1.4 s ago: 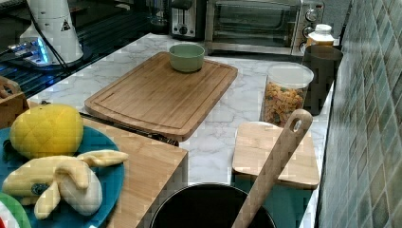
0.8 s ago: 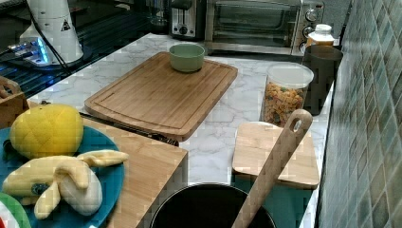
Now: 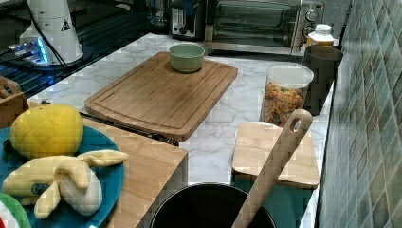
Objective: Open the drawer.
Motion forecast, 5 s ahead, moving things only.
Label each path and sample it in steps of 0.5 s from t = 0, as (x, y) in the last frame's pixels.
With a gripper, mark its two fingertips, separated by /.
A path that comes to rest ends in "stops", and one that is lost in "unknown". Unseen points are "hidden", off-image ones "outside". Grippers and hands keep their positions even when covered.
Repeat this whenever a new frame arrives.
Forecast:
wooden drawer with black handle: (73, 168) (73, 168) (73, 168) (73, 168) (73, 168) (73, 168) (73, 168) (73, 168) (80, 159) (94, 144) (113, 127)
black robot gripper: (179, 26)/(193, 19) (156, 65)/(179, 55) (122, 85)/(155, 73) (95, 98)/(135, 85) (106, 108)/(144, 92) (108, 117)/(145, 102) (104, 127)/(141, 114) (100, 134)/(137, 123) (111, 123)/(141, 107) (125, 109)/(152, 93) (140, 97)/(167, 83)

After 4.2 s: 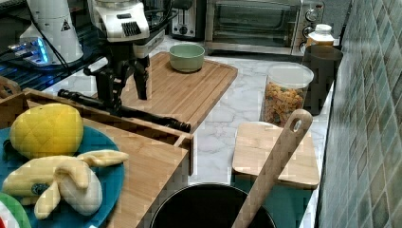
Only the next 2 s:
wooden drawer with black handle: (83, 154) (102, 137) (121, 121) (136, 107) (136, 107)
black robot gripper: (116, 117)/(143, 100) (131, 104)/(158, 89) (147, 92)/(173, 79) (159, 81)/(185, 71) (158, 81)/(185, 71)

